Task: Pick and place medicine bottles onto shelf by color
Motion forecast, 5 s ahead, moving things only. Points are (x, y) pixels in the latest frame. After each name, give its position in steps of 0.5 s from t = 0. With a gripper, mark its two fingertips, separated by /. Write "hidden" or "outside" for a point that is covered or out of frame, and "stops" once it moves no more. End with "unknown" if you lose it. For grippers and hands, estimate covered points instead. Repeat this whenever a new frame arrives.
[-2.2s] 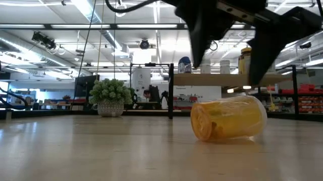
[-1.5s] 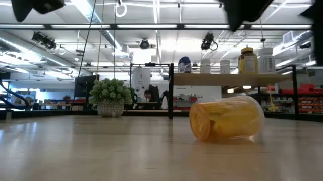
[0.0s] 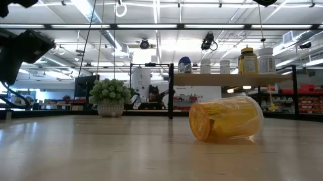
robot's left gripper: (12, 83)/outside (7, 96)/outside outside outside outside outside outside outside outside outside outside
robot's right gripper: (230, 16)/outside (225, 6)/outside (225, 6)/outside (216, 4)/(312, 55) outside outside outside outside outside outside outside

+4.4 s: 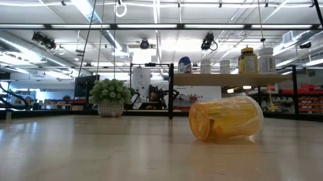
pink medicine bottle with white cap: hidden hidden (172, 7) (184, 30) (190, 49) (190, 60) (191, 65) (191, 69) hidden hidden hidden
robot's right gripper: outside outside outside/(168, 0) (180, 36)/(192, 38) (186, 52)/(197, 53) (183, 61)/(193, 61) (186, 67)/(197, 67) (185, 69)/(198, 69) (181, 66)/(195, 66) (179, 58)/(196, 59) (221, 94)/(235, 90)

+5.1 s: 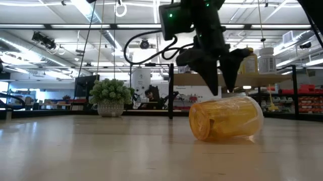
robot's left gripper: outside outside outside outside outside (110, 1)/outside (108, 2)/outside (105, 3)/outside (105, 4)/outside (105, 4)/outside (103, 5)/outside
robot's right gripper: (216, 97)/(230, 94) (210, 101)/(224, 96) (211, 108)/(226, 103) (214, 117)/(229, 112) (209, 116)/(223, 112) (210, 117)/(224, 113) (216, 121)/(232, 117) (217, 123)/(234, 119) (218, 124)/(232, 120) (195, 83)/(209, 82) (174, 14)/(186, 18)

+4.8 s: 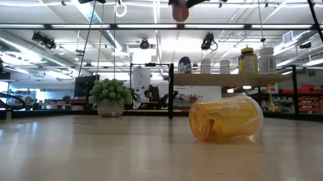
pink medicine bottle with white cap: (180, 8) (187, 23) (190, 41) (191, 52) (189, 58) (190, 63) (190, 66) (190, 67) (188, 67) (185, 66) (181, 66)
robot's left gripper: (105, 4)/outside (99, 6)/outside (100, 8)/outside (107, 5)/outside (107, 5)/outside (107, 5)/outside (107, 5)/outside (106, 5)/outside (106, 5)/outside (107, 5)/outside outside
robot's right gripper: (171, 9)/(184, 13) (179, 20)/(191, 21) (185, 37)/(196, 38) (185, 45)/(196, 46) (184, 51)/(194, 52) (185, 58)/(196, 59) (184, 64)/(195, 64) (184, 68)/(195, 68) (181, 68)/(196, 68) (179, 41)/(195, 40) (177, 31)/(192, 35)

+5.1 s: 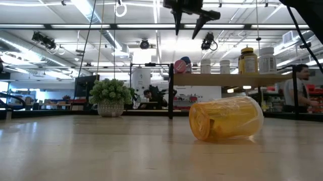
pink medicine bottle with white cap: (181, 66) (181, 66) (181, 66) (181, 66) (181, 66) (181, 66) (182, 66) (186, 66) (187, 66) (184, 66) (183, 66)
robot's right gripper: (178, 34)/(193, 38) (182, 46)/(197, 49) (177, 57)/(192, 60) (178, 58)/(193, 61) (178, 58)/(192, 61) (176, 58)/(190, 62) (177, 66)/(191, 69) (177, 66)/(191, 69) (182, 67)/(198, 69) (182, 67)/(195, 69) (181, 66)/(193, 68)

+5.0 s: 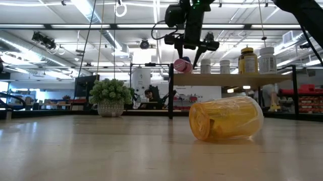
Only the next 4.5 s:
pink medicine bottle with white cap: (183, 66) (183, 47) (182, 30) (184, 33) (189, 46) (189, 54) (186, 61) (184, 62) stops
robot's left gripper: outside outside outside outside (137, 31)/(140, 25) (138, 38)/(140, 30) (132, 39)/(134, 31) (131, 36)/(132, 28) stops
robot's right gripper: (181, 66)/(193, 68) (180, 44)/(191, 46) (179, 16)/(189, 14) (179, 22)/(190, 20) (186, 40)/(197, 37) (187, 46)/(198, 43) (182, 53)/(192, 50) (181, 56)/(192, 54) (179, 61)/(191, 58) (178, 63)/(193, 60)

